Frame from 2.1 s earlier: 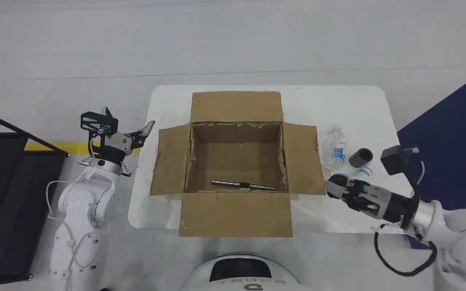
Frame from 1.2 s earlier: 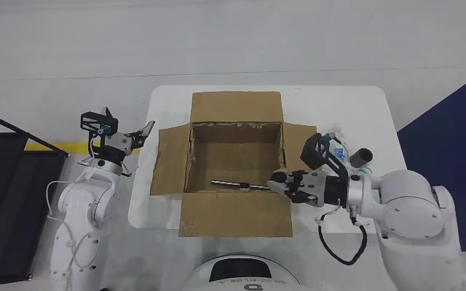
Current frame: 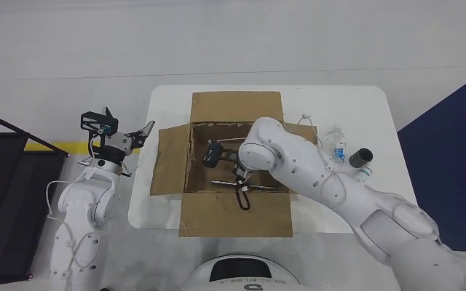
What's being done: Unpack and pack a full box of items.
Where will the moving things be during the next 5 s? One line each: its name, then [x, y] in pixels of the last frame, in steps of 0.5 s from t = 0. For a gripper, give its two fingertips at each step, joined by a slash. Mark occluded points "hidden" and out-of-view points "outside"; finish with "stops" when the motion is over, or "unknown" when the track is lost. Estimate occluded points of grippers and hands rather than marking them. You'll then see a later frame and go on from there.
metal rod with black band: [244, 186] [244, 186] [244, 186] [245, 178] [245, 170] [246, 163] [247, 164] [251, 164] [253, 164] [251, 162] [247, 161]
robot's right gripper: [238, 177]/[238, 177] [237, 190]/[242, 178] [243, 187]/[249, 174] [239, 169]/[240, 169] [240, 172]/[251, 158] [244, 167]/[251, 158] [248, 163]/[249, 162] [242, 161]/[243, 160] [251, 164]/[255, 160] [250, 164]/[254, 159] [247, 159]/[247, 159]

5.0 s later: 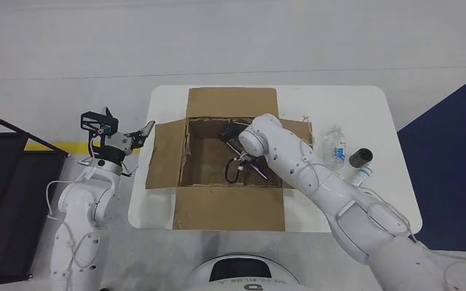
metal rod with black band: [247, 161] [237, 156] [259, 137] [311, 134] [360, 179] [362, 201] [356, 199] [352, 200] [348, 198] [343, 193] [335, 186]
robot's right gripper: [247, 159]/[247, 159] [239, 156]/[240, 156] [244, 131]/[245, 131] [312, 133]/[313, 133] [358, 184]/[358, 184] [359, 204]/[359, 204] [353, 199]/[353, 199] [350, 202]/[350, 202] [345, 198]/[345, 199] [341, 194]/[341, 194] [338, 187]/[337, 194]

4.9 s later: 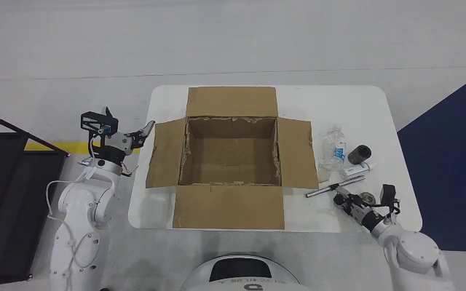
metal rod with black band: [335, 186] [335, 186] [335, 186] [335, 186] [335, 186] [335, 186] [335, 186] [335, 186] [337, 186] [344, 186] [350, 179]
robot's right gripper: [337, 188]/[337, 195] [347, 184]/[348, 194] [344, 182]/[354, 201] [344, 182]/[354, 201] [338, 173]/[353, 203] [336, 179]/[343, 194] [333, 183]/[339, 194] [335, 182]/[339, 190] [339, 189]/[340, 190] [346, 186]/[346, 187] [353, 181]/[353, 182]

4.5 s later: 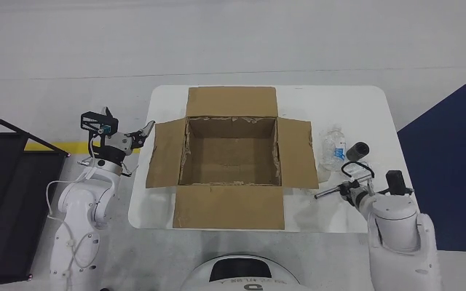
metal rod with black band: [344, 186] [350, 179] [357, 172] [314, 163] [271, 154] [244, 152] [235, 159] [237, 162] stops
robot's right gripper: [346, 186]/[346, 187] [353, 181]/[353, 182] [359, 170]/[359, 171] [323, 162]/[323, 162] [263, 153]/[263, 154] [247, 145]/[248, 146] [233, 153]/[239, 158] [240, 153]/[251, 159] [326, 166]/[333, 170] [355, 170]/[359, 181] [346, 182]/[371, 195]

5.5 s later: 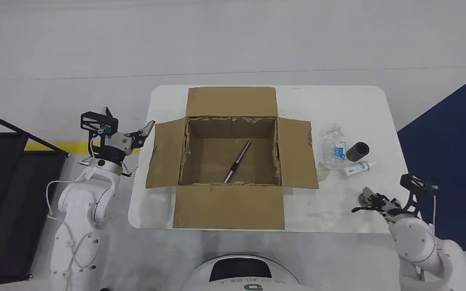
round metal flange: [366, 200] [366, 200] [366, 200] [365, 200] [357, 202] [355, 202] stops
robot's right gripper: [364, 187]/[391, 204] [366, 191]/[385, 203] [368, 193]/[380, 200] [366, 195]/[377, 201] [373, 197]/[374, 197] [362, 197]/[371, 202] [357, 195]/[367, 200] [350, 196]/[361, 200] stops

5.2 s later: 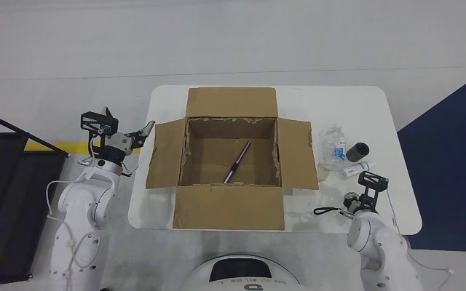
round metal flange: [352, 200] [352, 199] [352, 199] [352, 199] [351, 198] [350, 197] [346, 192] [344, 186] [339, 186] [328, 187] [322, 187]
robot's right gripper: [350, 196]/[361, 200] [349, 195]/[361, 200] [343, 193]/[386, 211] [345, 193]/[371, 202] [347, 193]/[367, 199] [352, 194]/[357, 195] [350, 188]/[355, 190] [349, 181]/[351, 182] [349, 182]/[349, 182] [332, 175]/[332, 175] [316, 182]/[333, 182]

